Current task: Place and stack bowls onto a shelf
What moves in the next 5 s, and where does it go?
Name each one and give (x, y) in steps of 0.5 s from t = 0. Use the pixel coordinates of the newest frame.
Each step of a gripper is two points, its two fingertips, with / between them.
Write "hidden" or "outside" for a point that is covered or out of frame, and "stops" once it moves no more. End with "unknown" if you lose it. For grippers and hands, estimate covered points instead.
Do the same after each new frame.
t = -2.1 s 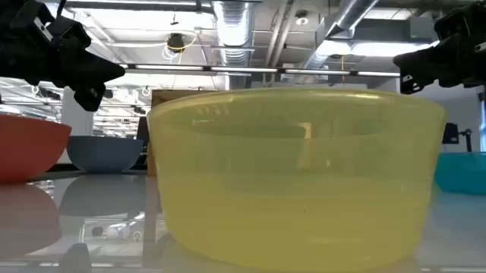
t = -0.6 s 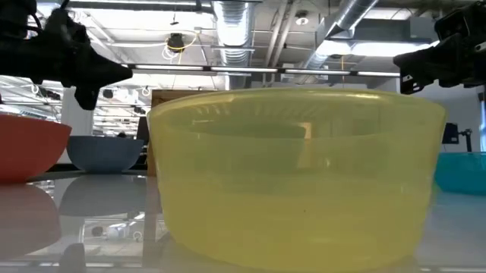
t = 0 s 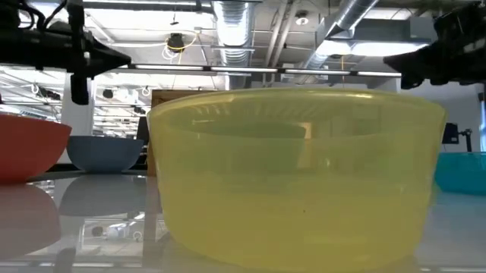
blue-gray bowl: (105, 154) (105, 154) (105, 154) (105, 154) (103, 153) (100, 152) (124, 93) (155, 77) (186, 76) (207, 77) (213, 79)
robot's left gripper: (130, 57)/(130, 57) (135, 54)/(136, 54) (101, 80)/(113, 77) (82, 122)/(100, 123) (69, 142)/(81, 144) (68, 141)/(68, 141) (97, 78)/(97, 78) (148, 55)/(148, 54) (185, 66)/(185, 66) (187, 82)/(187, 82) (187, 85)/(190, 84)
robot's right gripper: (384, 58)/(383, 59) (375, 58)/(374, 59) (371, 52)/(369, 61) (364, 63)/(363, 76) (361, 68)/(360, 80) (359, 71)/(359, 84) (360, 71)/(359, 84) (360, 71)/(359, 84) (360, 71)/(360, 83) (360, 71)/(360, 83) (354, 69)/(355, 81)

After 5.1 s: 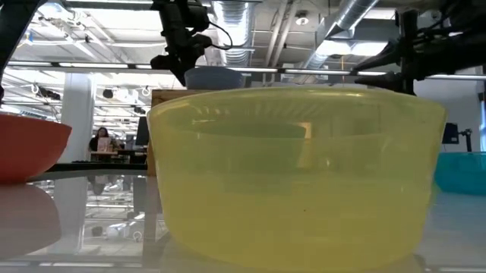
dark green bowl: (250, 155) (250, 155) (250, 155) (250, 155) (250, 155) (251, 155) (255, 153) (241, 107) (225, 43) (218, 17) (215, 11)
robot's left gripper: (186, 85)/(191, 83) (176, 56)/(185, 52) outside outside (129, 16)/(136, 7) (121, 54)/(124, 43) (141, 50)/(146, 39) (155, 52)/(162, 41) (163, 37)/(171, 24) outside outside
robot's right gripper: (352, 69)/(354, 81) (338, 66)/(341, 76) (311, 51)/(313, 60) (284, 66)/(289, 75) (288, 115)/(301, 122) (286, 150)/(305, 157) (291, 154)/(291, 155) (275, 132)/(276, 132) (248, 69)/(248, 69) (241, 38)/(241, 39) (228, 27)/(228, 27)

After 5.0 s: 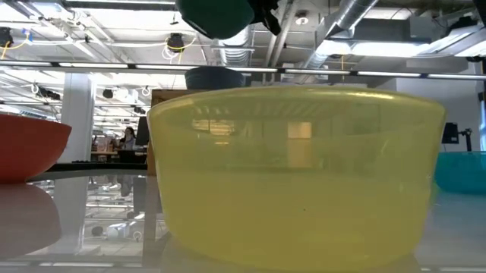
dark green bowl: (215, 11) (210, 7) (200, 24) (210, 55) (215, 72) stops
robot's left gripper: outside outside outside (138, 3)/outside (143, 7)/outside (133, 21)/(143, 13) (111, 69)/(120, 62) (112, 74)/(122, 69) (118, 82)/(126, 77) (91, 98)/(93, 96) (48, 123)/(37, 120)
robot's right gripper: (228, 27)/(228, 27) (222, 19)/(223, 19) (218, 39)/(218, 39) (228, 69)/(229, 71) (229, 71)/(234, 75) (234, 46)/(244, 54) (254, 42)/(262, 50) outside/(242, 15) (227, 0)/(232, 19) (264, 5)/(267, 27) (287, 1)/(289, 27)

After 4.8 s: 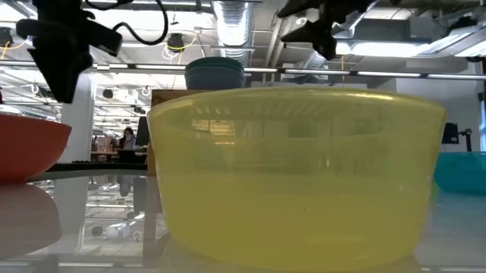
red bowl: (15, 148) (15, 148) (37, 135) (64, 119) (107, 99) (160, 78) (214, 57) (214, 63) stops
robot's left gripper: (71, 104)/(65, 102) (38, 135)/(29, 134) (57, 146)/(56, 147) (81, 123)/(81, 123) (142, 40)/(142, 40) (184, 23)/(184, 23) (196, 59)/(196, 59) (201, 62)/(202, 62) (186, 60)/(192, 55) (144, 26)/(145, 16) (11, 32)/outside
robot's right gripper: (281, 15)/(284, 39) (284, 10)/(287, 33) (281, 18)/(285, 39) (290, 11)/(293, 33) (312, 5)/(315, 25) (312, 8)/(315, 28) (320, 23)/(325, 41) (319, 25)/(326, 42) (319, 27)/(326, 44) (330, 36)/(338, 53) (333, 39)/(339, 55)

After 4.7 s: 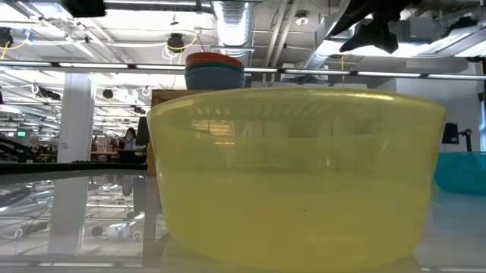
white bowl: hidden hidden hidden (40, 44) (82, 47) (154, 52) (212, 56) (213, 58) stops
robot's left gripper: (91, 12)/outside outside outside outside (133, 43)/(133, 43) (183, 33)/(183, 33) (196, 63)/(196, 63) (198, 61)/(202, 59) (191, 39)/(198, 35) (192, 23)/(198, 15) (168, 42)/(172, 31)
robot's right gripper: (333, 34)/(339, 51) (335, 37)/(340, 54) (334, 35)/(339, 52) (330, 31)/(335, 49) (329, 31)/(336, 50) (327, 36)/(336, 53) (333, 44)/(344, 60) (335, 48)/(347, 63) (363, 84)/(379, 91) (407, 118)/(426, 118) (435, 162)/(455, 162)

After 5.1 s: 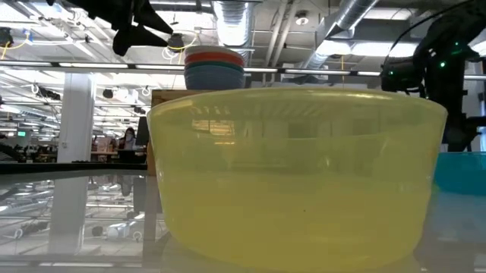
lime green translucent bowl: hidden hidden hidden (309, 78) (303, 83) (297, 87) stops
turquoise translucent bowl: (469, 172) (469, 172) (469, 172) (469, 172) (469, 172) (469, 172) (469, 172) (466, 162) (431, 111) (327, 68) (292, 56)
robot's left gripper: (168, 43)/(172, 32) (170, 42)/(173, 31) (171, 47)/(175, 38) (175, 57)/(180, 47) (173, 61)/(178, 52) (174, 57)/(179, 48) (177, 52)/(181, 41) (176, 50)/(181, 39) (175, 52)/(180, 42) (216, 28)/(219, 16) (265, 33)/(273, 24)
robot's right gripper: (430, 166)/(451, 166) (425, 156)/(426, 156) (373, 88)/(374, 89) (320, 89)/(321, 90) (310, 80)/(322, 85) (368, 80)/(382, 84) (452, 153)/(461, 156) (478, 173)/(479, 173) (441, 138)/(441, 138) (341, 83)/(341, 83) (309, 60)/(309, 60)

